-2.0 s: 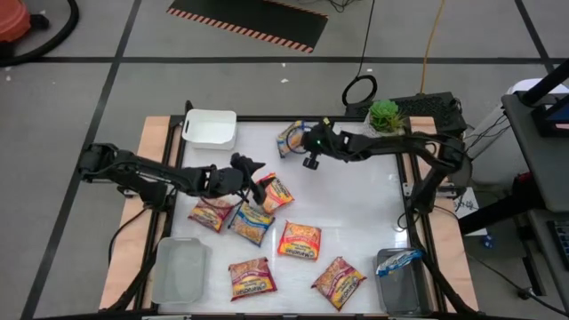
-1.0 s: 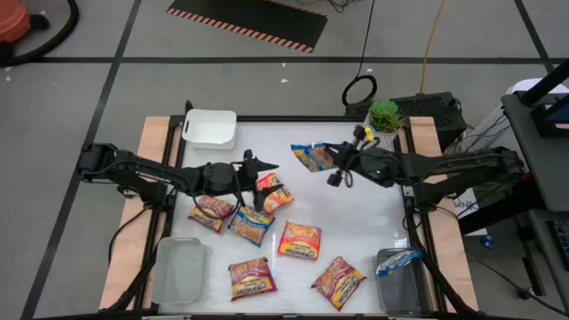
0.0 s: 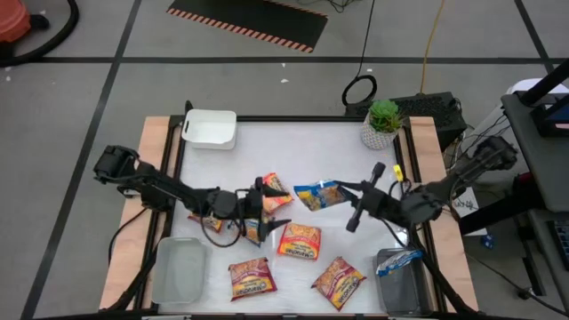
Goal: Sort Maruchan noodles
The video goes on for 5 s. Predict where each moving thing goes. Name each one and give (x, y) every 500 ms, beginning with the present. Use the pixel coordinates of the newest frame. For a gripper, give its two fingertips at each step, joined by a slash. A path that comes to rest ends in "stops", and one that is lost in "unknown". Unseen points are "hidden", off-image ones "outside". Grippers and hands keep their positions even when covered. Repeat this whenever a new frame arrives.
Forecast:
blue noodle packet: (320, 195) (303, 212) (302, 217) (300, 223) (299, 228) (299, 227) (299, 227) (297, 226) (288, 228) (266, 238) (251, 246)
robot's left gripper: (289, 196)/(291, 222) (281, 206)/(285, 234) (280, 215)/(282, 243) (285, 220)/(287, 248) (296, 228)/(299, 249) (295, 227)/(299, 245) (296, 230)/(298, 240) (294, 231)/(296, 239) (270, 225)/(271, 233) (258, 230)/(259, 238) (252, 233)/(252, 238)
robot's right gripper: (333, 182)/(333, 182) (318, 200)/(318, 200) (309, 208)/(309, 208) (310, 213)/(310, 213) (314, 215)/(314, 215) (315, 214)/(315, 214) (315, 215)/(315, 215) (315, 216)/(315, 216) (319, 220)/(324, 212) (288, 240)/(291, 230) (282, 242)/(284, 231)

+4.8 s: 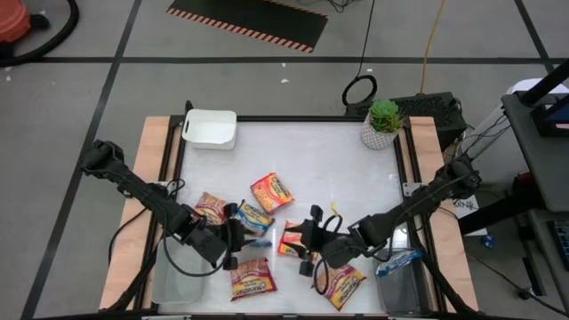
blue noodle packet: (252, 244) (250, 249) (247, 255) (246, 258) (247, 257) (248, 256) (250, 257) (262, 252) (280, 241) (286, 236) (290, 233)
robot's left gripper: (255, 233)/(256, 239) (251, 233)/(252, 237) (247, 230)/(247, 234) (245, 233)/(246, 238) (246, 233)/(246, 237) (246, 233)/(246, 237) (246, 233)/(246, 237) (254, 230)/(256, 240) (258, 230)/(260, 256) (267, 223)/(272, 249) (276, 222)/(282, 243)
robot's right gripper: (282, 242)/(284, 231) (277, 259)/(278, 247) (256, 279)/(254, 267) (257, 282)/(253, 272) (253, 279)/(249, 270) (252, 272)/(251, 269) (256, 263)/(256, 263) (267, 247)/(267, 247) (283, 237)/(283, 237) (291, 229)/(291, 229) (293, 229)/(293, 229)

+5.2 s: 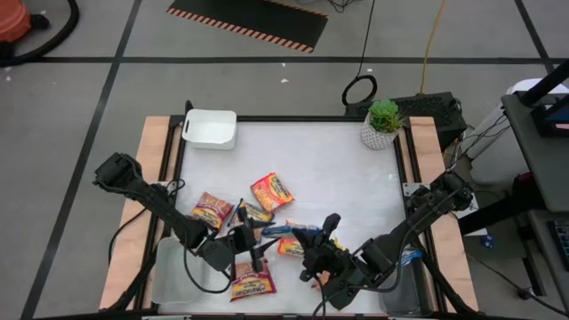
blue noodle packet: (291, 232) (286, 236) (265, 240) (253, 239) (250, 227) (251, 216) (252, 215) stops
robot's left gripper: (276, 224)/(280, 238) (276, 232)/(277, 238) (251, 234)/(251, 240) (241, 238)/(242, 243) (237, 226)/(238, 231) (240, 213)/(241, 218) stops
robot's right gripper: (293, 228)/(293, 228) (292, 241)/(292, 240) (276, 254)/(278, 246) (263, 251)/(266, 238) (256, 235)/(258, 222) (257, 221)/(258, 203) (257, 217)/(257, 200) (256, 223)/(256, 205) (257, 221)/(256, 210) (260, 218)/(259, 208) (259, 214)/(259, 208)

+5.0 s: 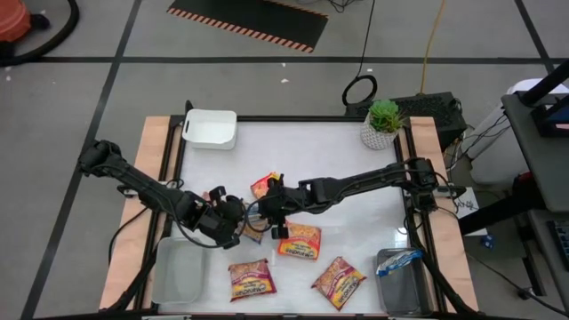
blue noodle packet: (254, 212) (257, 215) (271, 228) (307, 254) (343, 280) (377, 293) (396, 284) (397, 271) (394, 268) stops
robot's left gripper: (241, 213)/(243, 218) (247, 212)/(250, 224) (259, 215)/(262, 236) (258, 231)/(260, 254) (265, 243)/(268, 265) (268, 252)/(271, 273) stops
robot's right gripper: (259, 214)/(259, 208) (263, 216)/(263, 210) (276, 230)/(276, 224) (310, 266)/(309, 258) (356, 289)/(354, 281) (394, 298)/(391, 289) (414, 284)/(413, 276) (415, 279)/(415, 271) (403, 275)/(403, 268) (405, 275)/(405, 268) (408, 275)/(408, 267)

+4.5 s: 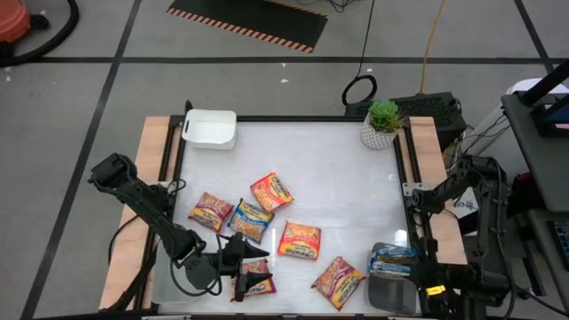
blue noodle packet: (392, 268) (392, 268) (392, 268) (392, 269) (392, 270) (392, 269) (391, 268) (389, 266) (385, 265) stops
robot's right gripper: (405, 275)/(405, 268) (408, 275)/(408, 267) (407, 273)/(407, 262) (412, 276)/(413, 266) (413, 272)/(414, 271) (410, 271)/(410, 263) (406, 271)/(406, 271) (404, 263)/(404, 263) (398, 262)/(398, 262) (401, 262)/(401, 262) (411, 264)/(411, 264)

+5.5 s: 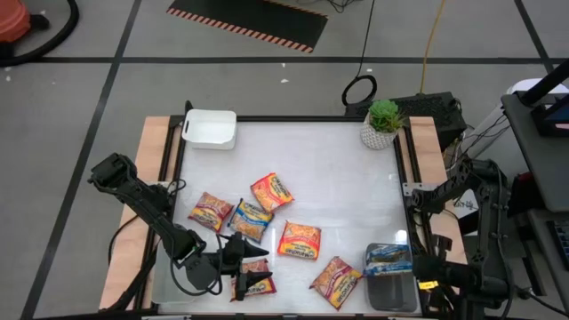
blue noodle packet: (388, 268) (393, 268) (393, 268) (401, 267) (402, 265) stops
dark gray bin: (391, 277) (396, 277) (396, 277) (404, 276) stops
robot's left gripper: (269, 253)/(272, 274) (270, 253)/(273, 274) (270, 252)/(273, 273) (270, 252)/(273, 272) (270, 252)/(273, 272) (272, 246)/(276, 268) (278, 238)/(279, 259) (263, 216)/(266, 235) (234, 200)/(245, 215) (231, 199)/(243, 212) (235, 207)/(246, 220)
robot's right gripper: (421, 266)/(421, 266) (429, 263)/(429, 263) (429, 263)/(429, 263) (435, 260)/(435, 260) (430, 263)/(432, 256) (409, 261)/(410, 254) (365, 230)/(368, 224) (341, 208)/(343, 201) (317, 216)/(318, 210) (312, 208)/(313, 202) (312, 208)/(312, 202)

